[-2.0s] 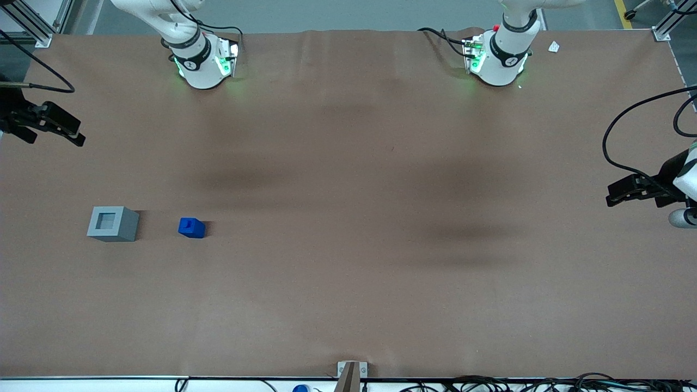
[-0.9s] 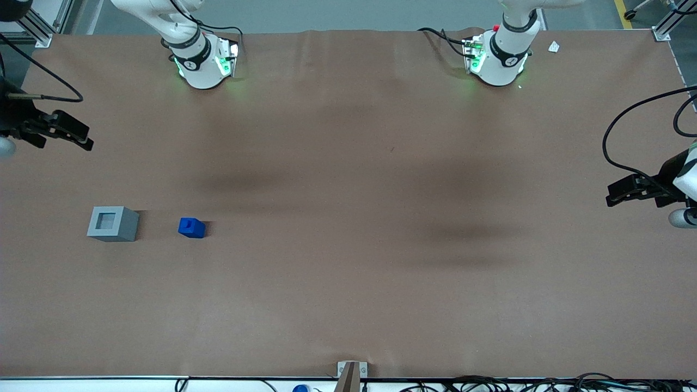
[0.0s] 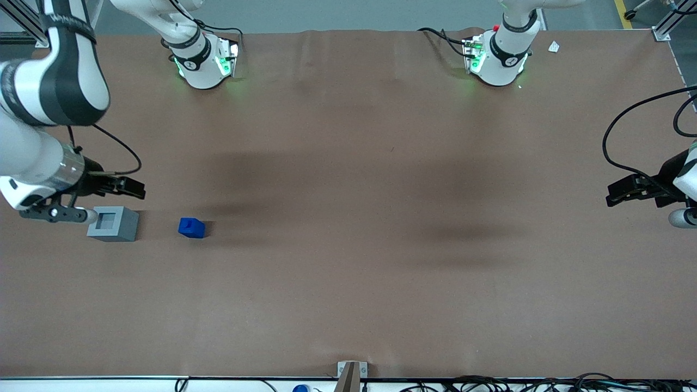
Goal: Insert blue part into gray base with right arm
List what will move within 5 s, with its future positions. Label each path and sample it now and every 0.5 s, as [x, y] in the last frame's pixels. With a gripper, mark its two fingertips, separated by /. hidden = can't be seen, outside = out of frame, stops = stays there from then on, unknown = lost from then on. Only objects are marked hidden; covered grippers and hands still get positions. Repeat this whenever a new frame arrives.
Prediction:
blue part: [192, 228] [192, 228] [192, 228] [192, 228] [192, 228] [192, 228] [192, 228] [192, 228] [189, 229] [161, 228] [124, 226]
gripper: [106, 192]/[142, 195] [137, 211]/[170, 213] [158, 221]/[188, 223] [164, 224]/[193, 226] [171, 224]/[199, 226] [173, 225]/[200, 226] [176, 226]/[200, 227] [181, 227]/[197, 227] [180, 228]/[196, 229] [152, 230]/[169, 231] [110, 225]/[127, 225]

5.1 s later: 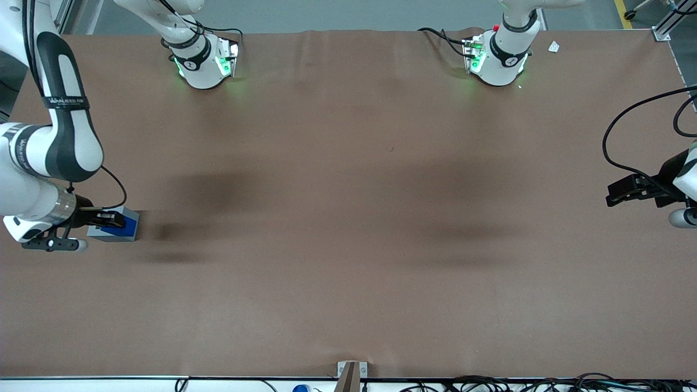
blue part: [119, 225] [99, 225] [86, 221] [90, 219] [94, 217] stops
gripper: [107, 224]/[124, 225] [87, 223]/[104, 224] [74, 220]/[91, 221] [77, 217]/[94, 217] [82, 215]/[98, 215] stops

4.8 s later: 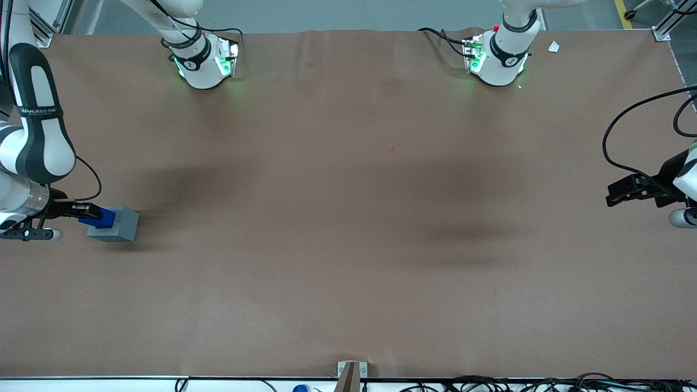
gripper: [85, 216]/[101, 216] [85, 216]/[101, 216] [85, 216]/[101, 216] [85, 216]/[101, 216] [85, 218]/[101, 218] [85, 219]/[102, 219] [85, 219]/[102, 219] [87, 223]/[103, 223] stops

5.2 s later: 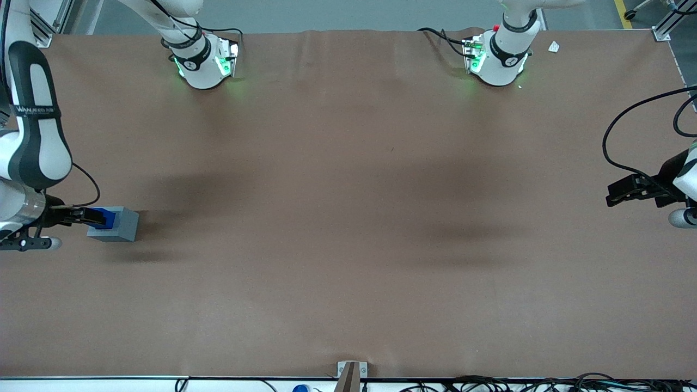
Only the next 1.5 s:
gripper: [73, 223]/[104, 222] [66, 209]/[102, 207] [68, 191]/[105, 189] [62, 159]/[103, 155]

